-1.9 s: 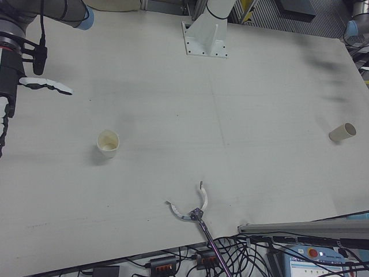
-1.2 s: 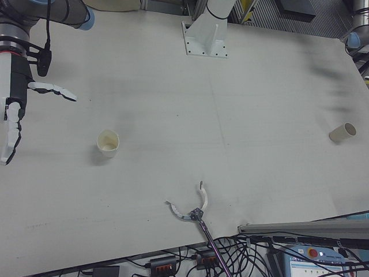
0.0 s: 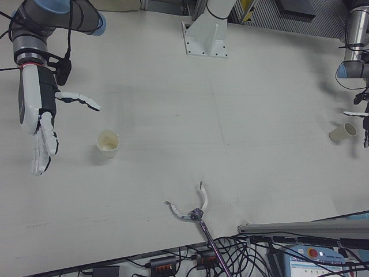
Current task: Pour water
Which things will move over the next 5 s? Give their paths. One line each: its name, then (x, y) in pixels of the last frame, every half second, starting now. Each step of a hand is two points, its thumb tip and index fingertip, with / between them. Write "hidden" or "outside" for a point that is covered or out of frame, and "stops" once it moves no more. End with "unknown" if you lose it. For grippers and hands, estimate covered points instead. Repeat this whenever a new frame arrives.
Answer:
beige paper cup: (342, 132) (342, 132) (342, 132) (343, 132) (344, 129) (346, 127) (347, 123) (349, 119) stops
left robot hand: (101, 109)/(53, 155) (103, 107)/(55, 155) (104, 106)/(56, 156) (104, 106)/(57, 155) (105, 107)/(59, 155) (106, 107)/(61, 155) (109, 115)/(69, 163) (114, 129)/(83, 179) (119, 125)/(95, 172) (119, 128)/(105, 168) (118, 132)/(116, 164)
right robot hand: (343, 113)/(368, 145) (333, 118)/(359, 150) (329, 120)/(353, 151) (329, 121)/(350, 149) (331, 121)/(347, 143) (333, 122)/(344, 137) (334, 120)/(344, 131) (335, 117)/(346, 127) stops

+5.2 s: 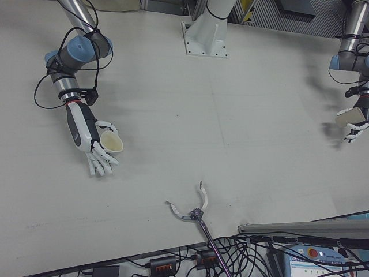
white paper cup: (111, 143) (114, 143) (127, 135) (149, 125) (172, 115) (196, 102) (221, 83) (232, 75) (231, 77) (215, 76) (200, 75)
beige paper cup: (350, 117) (350, 117) (349, 117) (316, 113) (277, 109) (251, 103) (240, 95) (237, 92) (243, 94) (292, 107) (341, 120)
left robot hand: (118, 133)/(119, 163) (119, 132)/(117, 167) (133, 125)/(138, 158) (153, 116)/(166, 148) (173, 107)/(195, 137) (199, 93)/(226, 117) (233, 72)/(259, 86) (248, 63)/(274, 73) (245, 65)/(271, 77) (226, 65)/(249, 86) (206, 66)/(226, 95)
right robot hand: (337, 115)/(347, 125) (337, 114)/(347, 124) (335, 114)/(346, 124) (306, 109)/(310, 119) (271, 103)/(268, 114) (247, 96)/(240, 108) (238, 88)/(228, 100) (234, 85)/(224, 97) (240, 87)/(230, 98) (288, 101)/(281, 109) (336, 115)/(331, 119)

